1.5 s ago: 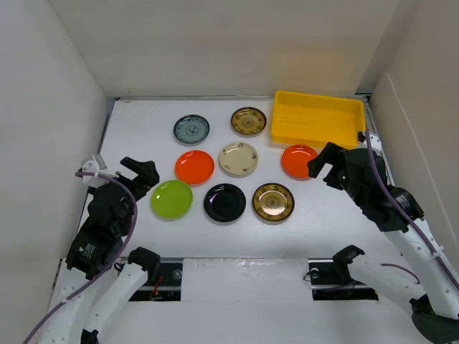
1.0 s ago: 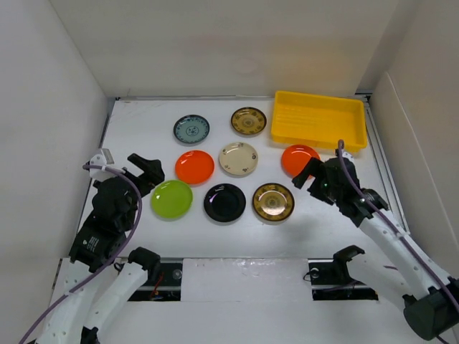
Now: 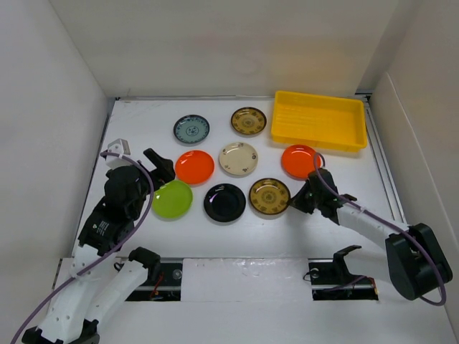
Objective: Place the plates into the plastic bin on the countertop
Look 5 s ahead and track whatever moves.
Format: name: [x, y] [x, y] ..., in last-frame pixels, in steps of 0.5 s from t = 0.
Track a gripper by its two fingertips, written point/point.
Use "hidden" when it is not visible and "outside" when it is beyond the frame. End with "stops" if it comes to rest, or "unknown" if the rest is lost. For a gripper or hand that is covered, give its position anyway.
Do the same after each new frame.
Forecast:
yellow patterned plate: [270, 196] [289, 149] [308, 102] [300, 115] [298, 122] [298, 122] [298, 122] [298, 122] hidden [298, 122] hidden
orange plate: [301, 161] [301, 161] [301, 161] [301, 161] [301, 161] [301, 161] [298, 160] [296, 160] [297, 121] [303, 106] [301, 112]
robot's right gripper: [289, 202]/[289, 202] [294, 183]/[294, 183] [326, 108]/[326, 108] [315, 115]/[318, 119] [309, 120]/[323, 136] [306, 163]/[316, 178] [312, 167]/[315, 171] [311, 169]/[311, 169] [314, 136]/[314, 136] [319, 113]/[319, 113] [315, 119]/[317, 122]

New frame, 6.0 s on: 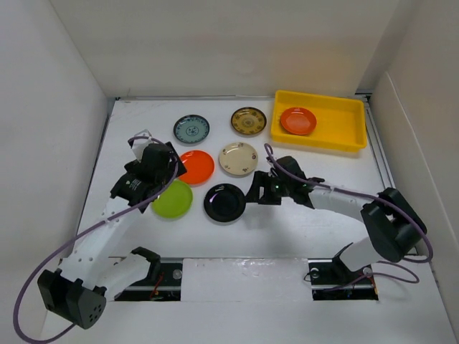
black plate: [224, 203] [226, 201] [248, 172] [302, 110] [300, 121] [298, 120] [298, 120] [298, 120] [298, 120] [298, 120] hidden
cream floral plate: [238, 158] [238, 158] [238, 158] [238, 158] [238, 158] [238, 158] [239, 158] [254, 141] [298, 99] [303, 116] [299, 119]
robot's right gripper: [244, 200]/[258, 202] [240, 200]/[240, 200] [263, 164]/[263, 164] [318, 120]/[318, 120] [311, 106]/[324, 122] [256, 167]/[271, 178] [252, 160]/[257, 165] [263, 154]/[263, 154] [325, 109]/[325, 109] [315, 110]/[321, 118] [261, 115]/[278, 124]

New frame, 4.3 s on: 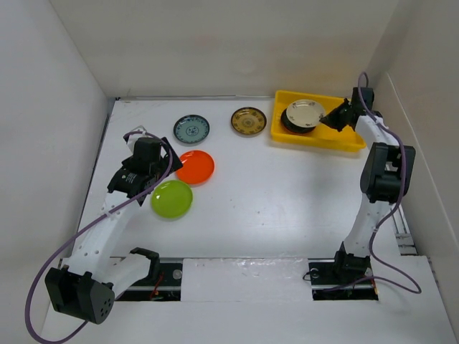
orange plate: [194, 167] [194, 167] [194, 167] [194, 167] [208, 150] [277, 116] [300, 115] [299, 119] stops
green plate: [171, 199] [171, 199] [171, 199] [171, 199] [171, 199] [171, 199] [171, 199] [171, 199] [171, 199] [171, 198] [211, 174]
robot's left gripper: [153, 174]/[176, 160] [153, 174]/[176, 160] [145, 181]/[167, 166] [129, 182]/[149, 163] [130, 181]/[150, 163] [132, 177]/[153, 159] [133, 176]/[154, 159] [130, 176]/[151, 158] [121, 180]/[140, 160] [122, 180]/[140, 160] [125, 178]/[144, 158]
robot's right gripper: [322, 120]/[322, 120] [308, 104]/[322, 120] [220, 171]/[235, 175] [209, 167]/[215, 170] [215, 164]/[215, 164] [308, 106]/[308, 106] [312, 111]/[320, 126] [233, 137]/[250, 145] [195, 199]/[207, 201] [189, 197]/[189, 197] [251, 133]/[251, 133]

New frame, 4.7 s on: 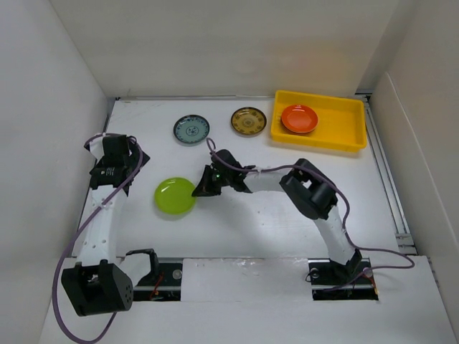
green plate: [176, 196] [237, 157] [298, 119] stops
blue patterned plate: [191, 129] [191, 129] [191, 129] [191, 129] [191, 129] [191, 129] [191, 127] [195, 140] [207, 156] [227, 154] [261, 127]
robot's left gripper: [122, 179]/[141, 159] [127, 178]/[147, 159] [128, 176]/[148, 158] [152, 171]/[171, 155] [177, 159]/[190, 143] [175, 143]/[180, 136] [178, 134]/[178, 134] [183, 141]/[183, 140] [189, 163]/[190, 163] [187, 169]/[191, 167] [172, 173]/[191, 161]
robot's right gripper: [194, 193]/[194, 193] [315, 108]/[315, 108] [315, 114]/[319, 122] [301, 106]/[315, 122] [261, 161]/[274, 168] [263, 171]/[274, 176] [263, 172]/[274, 176] [252, 173]/[265, 178] [232, 150]/[243, 154] [223, 159]/[223, 159] [315, 113]/[315, 113]

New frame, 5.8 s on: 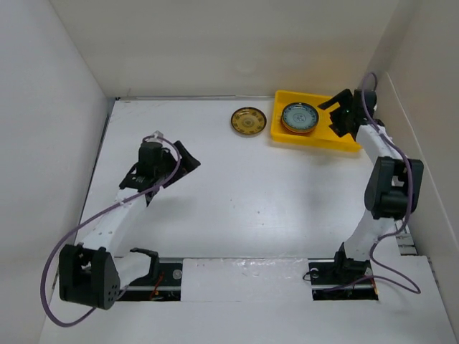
yellow patterned plate: [248, 121] [248, 121] [248, 121] [247, 124] [237, 136] [237, 144] [266, 123] [296, 112] [303, 116] stops
robot's left gripper: [181, 174]/[200, 163] [226, 140]/[243, 128] [233, 129]/[243, 119] [236, 127]/[236, 126] [215, 139]/[215, 139] [217, 145]/[217, 144] [198, 153]/[219, 142] [169, 163]/[194, 154] [167, 167]/[192, 159] [161, 167]/[186, 157] [130, 168]/[155, 153]
robot's right gripper: [320, 106]/[330, 125] [302, 145]/[314, 161] [304, 156]/[314, 167] [301, 159]/[311, 170] [280, 153]/[292, 163] [250, 141]/[259, 146] [256, 135]/[256, 135] [317, 110]/[317, 111] [314, 99]/[323, 117] [309, 114]/[323, 131] [307, 134]/[328, 141]

